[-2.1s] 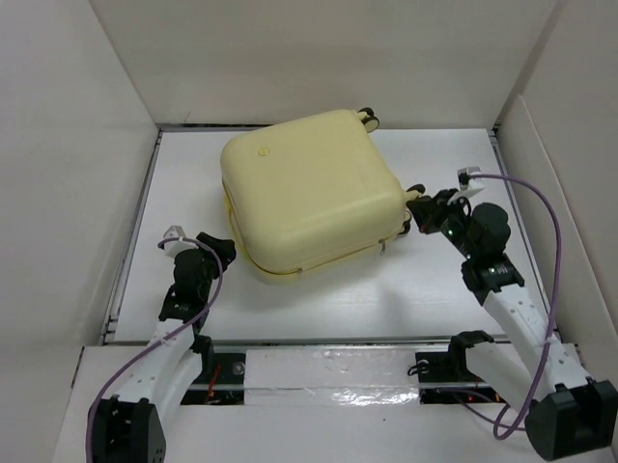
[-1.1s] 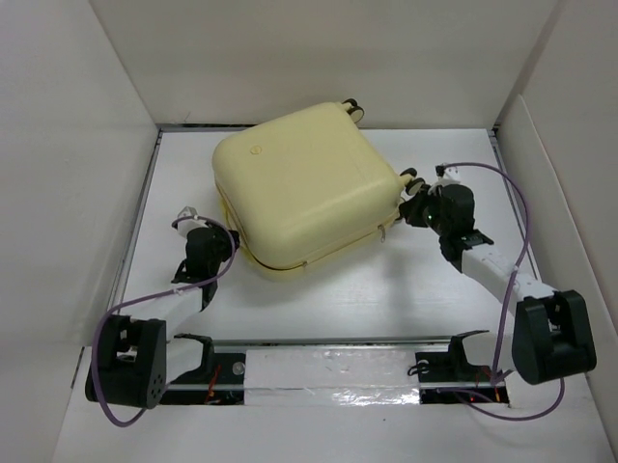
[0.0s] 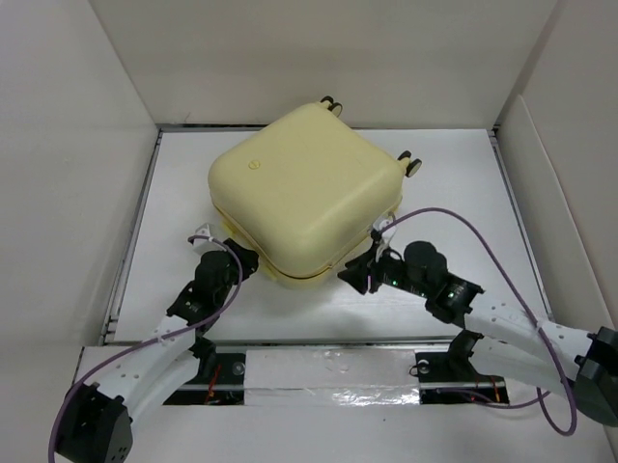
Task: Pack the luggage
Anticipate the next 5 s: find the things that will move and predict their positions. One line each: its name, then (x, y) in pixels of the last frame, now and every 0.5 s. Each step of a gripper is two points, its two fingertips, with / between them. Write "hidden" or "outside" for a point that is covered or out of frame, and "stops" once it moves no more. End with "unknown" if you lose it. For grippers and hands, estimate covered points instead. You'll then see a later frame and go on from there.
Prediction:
yellow hard-shell suitcase: (305, 191) (306, 190) (312, 190) (320, 189) (339, 194) (351, 196) (343, 190) (343, 196) stops
robot's left gripper: (245, 258)/(255, 252) (249, 262)/(259, 257) (257, 256)/(265, 253) (280, 267)/(288, 263) (281, 261)/(289, 257) (290, 260)/(298, 257) (300, 277)/(303, 276) (277, 266)/(289, 260) (252, 253)/(264, 245) (265, 254)/(278, 248) (271, 248)/(278, 244)
robot's right gripper: (338, 270)/(346, 262) (332, 279)/(343, 269) (333, 267)/(336, 265) (353, 269)/(353, 269) (343, 293)/(343, 293) (350, 285)/(350, 285) (316, 269)/(316, 269) (343, 293)/(343, 292) (388, 258)/(388, 258) (429, 235)/(432, 236) (438, 210)/(451, 214)

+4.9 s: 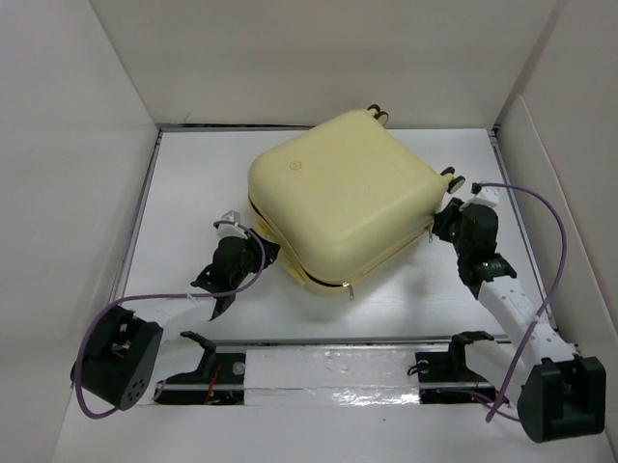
yellow hard-shell suitcase: (346, 200) (335, 194) (304, 191) (303, 196) (303, 197) (303, 197) (305, 195) (305, 191) (304, 187) (304, 186) (313, 184)
robot's left gripper: (270, 249)/(277, 246) (270, 253)/(278, 250) (265, 266)/(273, 263) (265, 274)/(273, 270) (269, 264)/(272, 264) (315, 289)/(318, 290) (341, 280)/(344, 281) (346, 274)/(349, 275) (306, 270)/(323, 271) (259, 260)/(274, 254) (263, 252)/(273, 248)
robot's right gripper: (437, 214)/(445, 217) (427, 190)/(438, 193) (382, 184)/(393, 183) (373, 237)/(373, 237) (357, 273)/(363, 266) (357, 271)/(358, 270) (358, 272)/(358, 271) (344, 275)/(344, 275) (335, 271)/(335, 271) stops

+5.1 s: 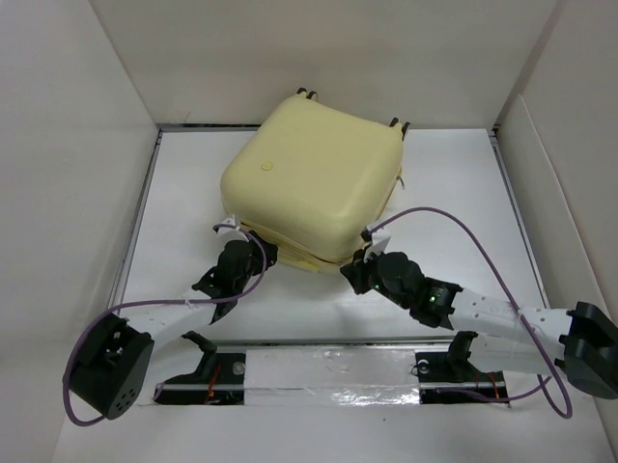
yellow hard-shell suitcase: (315, 183) (318, 188) (322, 195) (322, 201) (322, 202) (322, 202) (319, 200) (310, 196) (300, 192) (306, 189) (316, 184)
robot's left gripper: (265, 251)/(275, 247) (275, 260)/(285, 256) (291, 273)/(300, 269) (291, 284)/(306, 280) (273, 257)/(289, 253) (217, 191)/(232, 176) (221, 208)/(232, 192) (221, 219)/(230, 208) (223, 228)/(232, 220) (243, 232)/(253, 226) (273, 231)/(285, 227)
robot's right gripper: (339, 269)/(339, 269) (314, 270)/(314, 270) (284, 260)/(284, 260) (291, 271)/(303, 260) (374, 218)/(374, 218) (419, 210)/(419, 210) (399, 207)/(399, 207) (383, 184)/(383, 184) (363, 170)/(370, 170) (377, 160)/(391, 155) (345, 263)/(350, 257)

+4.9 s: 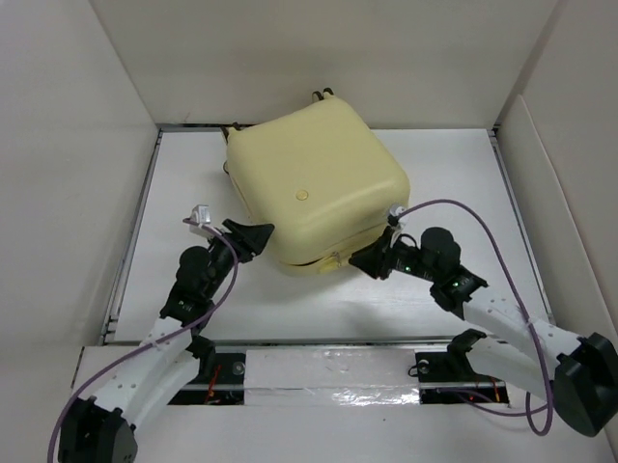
yellow hard-shell suitcase: (315, 184) (327, 181) (327, 181) (327, 181) (327, 181) (327, 181) (327, 180) (327, 178) (326, 179) (328, 181) (332, 187)
robot's left gripper: (261, 231)/(273, 226) (268, 231)/(282, 227) (253, 253)/(266, 245) (273, 254)/(285, 251) (296, 269)/(305, 269) (315, 267)/(324, 268) (325, 268)/(335, 269) (300, 253)/(324, 252) (237, 250)/(254, 240) (241, 233)/(255, 222) (220, 163)/(237, 140)
robot's right gripper: (349, 257)/(352, 253) (350, 251)/(360, 243) (366, 248)/(378, 241) (358, 253)/(367, 245) (358, 252)/(362, 248) (352, 258)/(352, 258) (335, 272)/(335, 272) (329, 269)/(329, 269) (326, 271)/(326, 271) (326, 271)/(326, 271) (339, 283)/(339, 283)

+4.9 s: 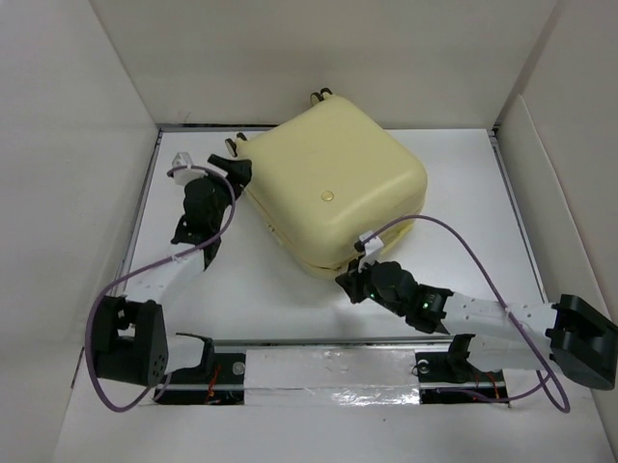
yellow hard-shell suitcase: (331, 185) (335, 192) (339, 193) (339, 197) (313, 203) (310, 198) (316, 192) (318, 193) (319, 192) (323, 189) (321, 184)
robot's left gripper: (230, 181)/(247, 161) (226, 163)/(243, 138) (244, 155)/(254, 135) (248, 152)/(253, 136) (201, 208)/(206, 192) (208, 223)/(216, 214) (246, 237)/(247, 236) (281, 265)/(283, 265) (342, 262)/(349, 264) (358, 258)/(364, 260) (340, 247)/(362, 251)
robot's right gripper: (335, 279)/(335, 279) (343, 289)/(343, 289) (341, 290)/(341, 290) (343, 291)/(343, 291) (366, 283)/(366, 283) (327, 294)/(327, 294) (384, 257)/(384, 257) (383, 261)/(383, 261) (383, 262)/(383, 262) (377, 274)/(377, 274) (358, 266)/(358, 266)

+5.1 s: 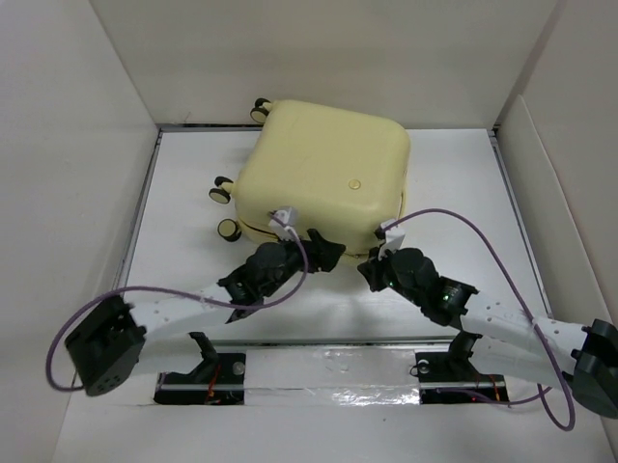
yellow hard-shell suitcase: (321, 183) (321, 183) (322, 183) (323, 182) (323, 182) (324, 183) (325, 184) (326, 188) (351, 196) (354, 195) (358, 197)
robot's left gripper: (319, 242)/(343, 244) (207, 223)/(227, 202) (202, 210)/(216, 184) (206, 200)/(221, 176) (219, 188)/(236, 165) (225, 175)/(238, 158) (227, 185)/(240, 171) (236, 214)/(250, 203) (279, 233)/(292, 227) (291, 243)/(300, 240) (241, 191)/(267, 176)
robot's right gripper: (357, 266)/(357, 266) (356, 265)/(356, 265) (354, 266)/(354, 266) (351, 268)/(351, 268) (351, 268)/(351, 268) (352, 269)/(352, 269) (358, 265)/(358, 265) (356, 262)/(356, 262) (316, 275)/(316, 275) (296, 274)/(296, 274) (331, 285)/(331, 285)

